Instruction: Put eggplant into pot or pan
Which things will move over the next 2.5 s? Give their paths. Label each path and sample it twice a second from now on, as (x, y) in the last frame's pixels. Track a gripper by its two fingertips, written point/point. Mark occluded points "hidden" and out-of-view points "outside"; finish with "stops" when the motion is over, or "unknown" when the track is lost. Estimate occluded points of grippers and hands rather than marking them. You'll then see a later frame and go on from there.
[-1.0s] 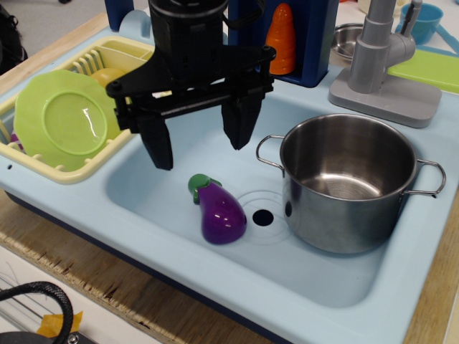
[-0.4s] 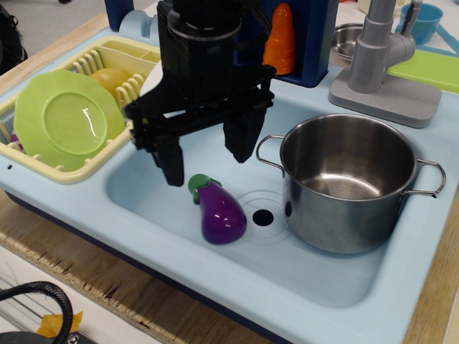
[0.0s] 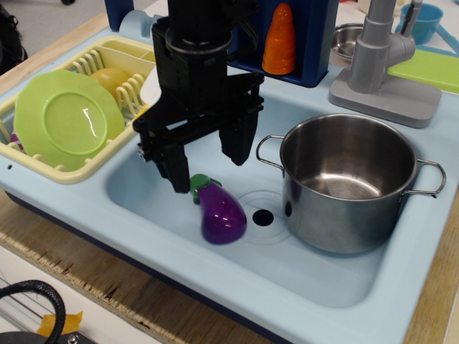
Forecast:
purple toy eggplant: (219, 211) (219, 211) (219, 213) (214, 215) (189, 196) (179, 158)
black robot gripper: (183, 192)/(239, 165) (182, 217)/(236, 188) (193, 229)/(242, 202) (194, 229)/(238, 205) (169, 207)/(212, 186) (158, 172)/(197, 146)

